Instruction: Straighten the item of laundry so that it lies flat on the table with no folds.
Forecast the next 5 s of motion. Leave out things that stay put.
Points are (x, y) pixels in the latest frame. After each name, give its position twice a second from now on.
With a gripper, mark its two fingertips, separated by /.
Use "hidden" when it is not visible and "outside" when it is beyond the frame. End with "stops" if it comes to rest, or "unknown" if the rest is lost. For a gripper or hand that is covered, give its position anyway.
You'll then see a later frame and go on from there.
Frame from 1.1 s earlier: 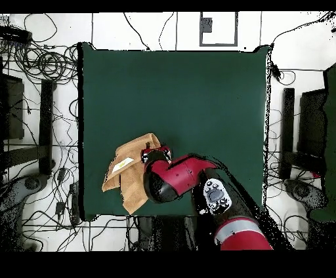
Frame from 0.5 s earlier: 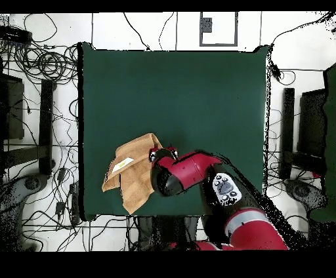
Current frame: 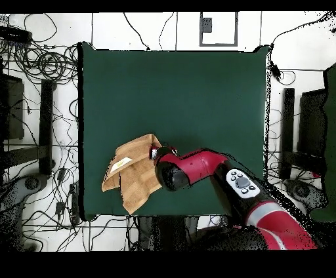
gripper: (159, 144)/(168, 144) (155, 144)/(164, 144) (155, 144)/(164, 144) (157, 145)/(166, 145) (160, 141)/(170, 142) (154, 141)/(164, 142) (147, 147)/(157, 148) (143, 149)/(153, 149) (143, 149)/(153, 148) (144, 148)/(152, 147) (146, 147)/(146, 147)

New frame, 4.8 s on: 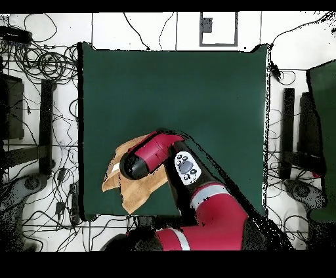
tan towel: (139, 170) (145, 169) (155, 165) (163, 161) (163, 157) (159, 155) (158, 154) (159, 156) (160, 158) (161, 158) (164, 157)
gripper: (148, 147)/(149, 147) (169, 150)/(170, 150) (187, 151)/(188, 151) (187, 147)/(188, 147) (180, 139)/(180, 139) (174, 135)/(175, 135) (177, 139)/(178, 140) (184, 149)/(185, 149) (186, 145)/(187, 145) (188, 140)/(189, 141) (190, 135)/(191, 135)

